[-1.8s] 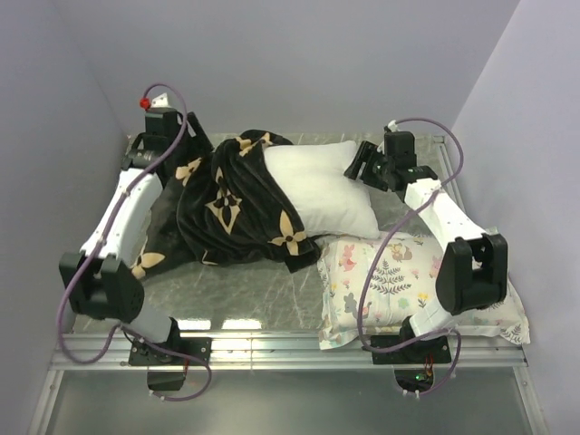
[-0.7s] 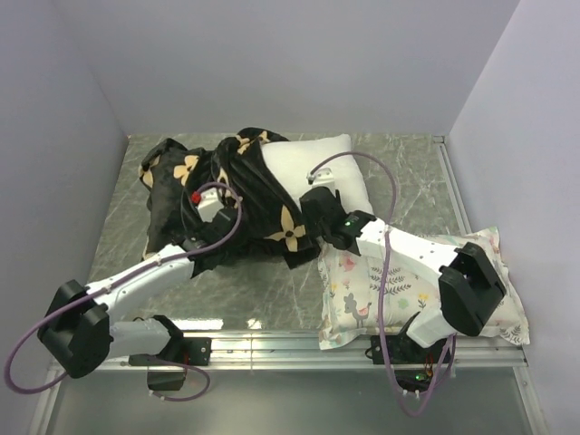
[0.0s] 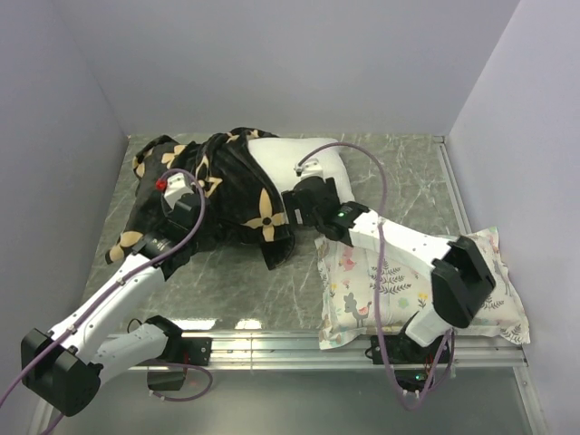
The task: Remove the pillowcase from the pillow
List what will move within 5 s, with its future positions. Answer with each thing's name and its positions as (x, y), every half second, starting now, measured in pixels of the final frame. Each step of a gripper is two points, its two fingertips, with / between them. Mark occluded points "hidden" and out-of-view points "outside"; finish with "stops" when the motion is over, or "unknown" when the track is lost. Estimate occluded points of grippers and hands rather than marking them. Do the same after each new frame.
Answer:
black floral pillowcase: (210, 195) (214, 194) (212, 199) (216, 188) (217, 174) (219, 169) (220, 169) (222, 170) (227, 177) (232, 183) (236, 184)
white pillow: (257, 184) (261, 180) (265, 183) (267, 176) (270, 173) (274, 175) (277, 176) (273, 174) (280, 171) (293, 173) (294, 174)
left gripper: (207, 222)/(211, 226) (179, 199)/(182, 203) (154, 177)/(156, 182) (146, 120)/(165, 149) (178, 148)/(195, 169) (199, 177)/(211, 186) (203, 179)/(210, 184) (204, 179)/(208, 183) (175, 186)/(178, 191) (147, 170)/(160, 188) (199, 138)/(218, 169)
right gripper: (292, 226)/(308, 225) (312, 181)/(321, 182) (324, 162)/(330, 163) (319, 147)/(324, 149) (313, 148)/(323, 152) (311, 149)/(326, 153) (292, 195)/(309, 194) (292, 211)/(303, 209) (324, 188)/(328, 189) (343, 184)/(348, 186) (342, 188)/(347, 189)

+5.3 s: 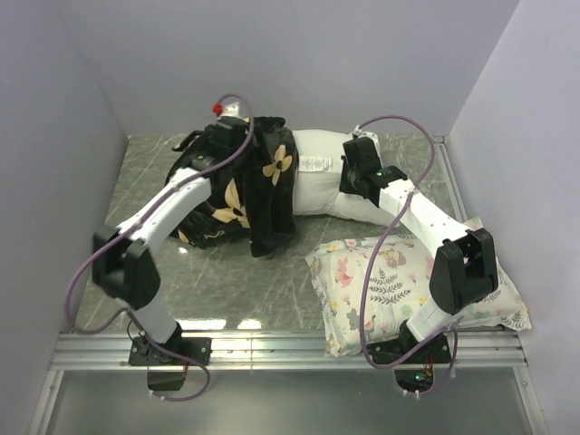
black floral pillowcase: (236, 184) (234, 184) (223, 187) (229, 187) (232, 186) (234, 185) (243, 180) (253, 185) (251, 175) (253, 173) (247, 168)
white pillow: (294, 174) (295, 175) (299, 177) (301, 177) (302, 177) (304, 178) (316, 174) (328, 164) (317, 161) (315, 159) (312, 158)
left gripper: (256, 130)/(267, 161) (231, 155)/(233, 160) (183, 157)/(185, 162) (210, 191)/(227, 213) (223, 225)/(234, 236) (227, 222)/(232, 227) (206, 184)/(210, 189) (211, 148)/(215, 158) (216, 118)/(229, 152) (236, 159)/(242, 184) (252, 182)/(258, 188)
right gripper: (341, 189)/(345, 191) (344, 190)/(349, 192) (353, 189)/(358, 191) (344, 187)/(355, 189) (320, 198)/(334, 200) (300, 210)/(309, 211) (310, 171)/(316, 172) (309, 141)/(314, 142) (291, 141)/(298, 143) (283, 136)/(298, 142) (280, 137)/(295, 144)

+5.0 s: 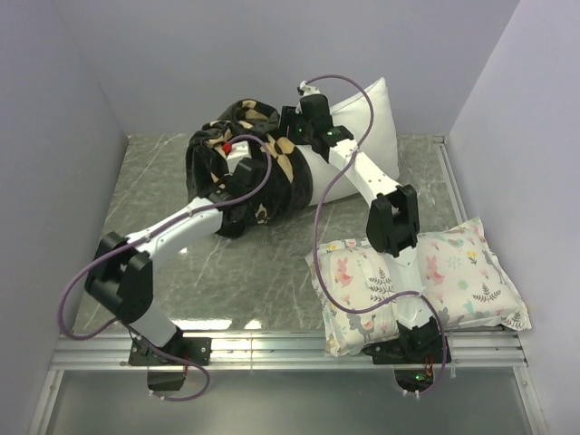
black floral pillowcase: (249, 169) (221, 169) (216, 177) (216, 175) (214, 168) (216, 159) (213, 159) (201, 177) (195, 194) (199, 197) (208, 193)
white pillow: (314, 158) (301, 164) (299, 169) (299, 169) (297, 163) (287, 147) (280, 146) (265, 159) (258, 167) (263, 169) (277, 174)
left gripper: (258, 182)/(264, 188) (199, 187)/(203, 192) (196, 196)/(199, 200) (197, 194)/(200, 199) (198, 185)/(201, 190) (199, 170)/(203, 174) (197, 157)/(201, 162) (191, 152)/(195, 157) (193, 157)/(196, 162) (225, 152)/(236, 183) (248, 177)/(254, 187)
right gripper: (281, 136)/(295, 143) (273, 146)/(289, 148) (275, 143)/(294, 145) (307, 162)/(328, 166) (280, 213)/(295, 214) (282, 184)/(288, 185) (296, 170)/(301, 172) (296, 158)/(302, 160) (271, 165)/(276, 166) (278, 174)/(284, 175) (295, 178)/(301, 179)

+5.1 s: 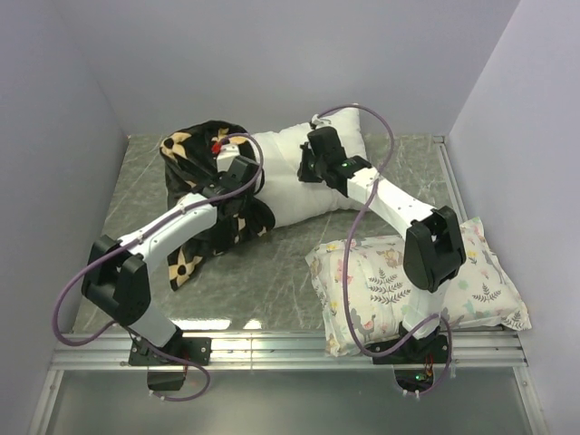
black floral pillowcase: (210, 192) (200, 193) (198, 193) (200, 193) (204, 192) (208, 191) (210, 186) (213, 179) (200, 187) (185, 190) (183, 191)
white pillow: (281, 176) (296, 174) (298, 173) (299, 171) (302, 169) (303, 169) (307, 169) (314, 172) (314, 178) (311, 184) (311, 172)
left gripper: (255, 184)/(258, 188) (190, 192)/(193, 196) (178, 197)/(182, 201) (184, 191)/(188, 195) (202, 177)/(212, 189) (228, 183)/(242, 200) (229, 206)/(233, 210) (198, 201)/(201, 206) (174, 192)/(176, 197) (153, 180)/(156, 184) (132, 180)/(134, 185)
right gripper: (300, 179)/(305, 180) (314, 168)/(319, 171) (287, 191)/(300, 190) (263, 206)/(276, 205) (257, 204)/(263, 205) (260, 200)/(265, 201) (268, 195)/(273, 197) (286, 188)/(290, 191) (296, 190)/(301, 193) (302, 189)/(307, 192) (313, 170)/(317, 173)

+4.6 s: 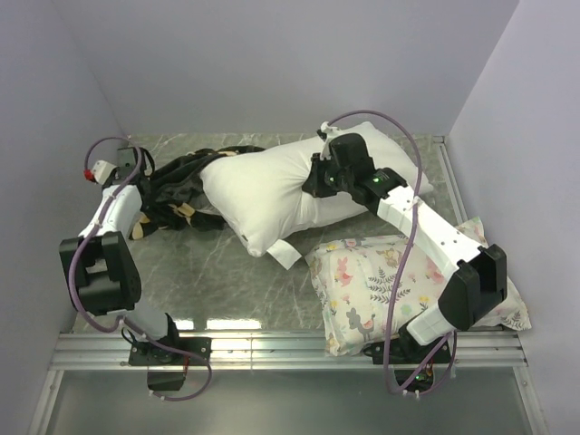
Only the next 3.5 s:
black floral pillowcase: (181, 190) (183, 192) (178, 195) (175, 201) (171, 203) (166, 203) stops
white pillow: (310, 185) (312, 168) (317, 167) (320, 172) stops
left gripper: (148, 178)/(150, 182) (126, 181)/(129, 185) (122, 180)/(124, 185) (127, 167)/(143, 185) (150, 165)/(172, 194) (183, 178)/(200, 210) (184, 189)/(203, 221) (180, 190)/(199, 225)
right gripper: (304, 188)/(308, 191) (316, 163)/(320, 167) (309, 164)/(313, 167) (294, 178)/(303, 182) (303, 187)/(322, 196) (326, 200)/(354, 216) (338, 222)/(365, 237) (340, 224)/(365, 239)

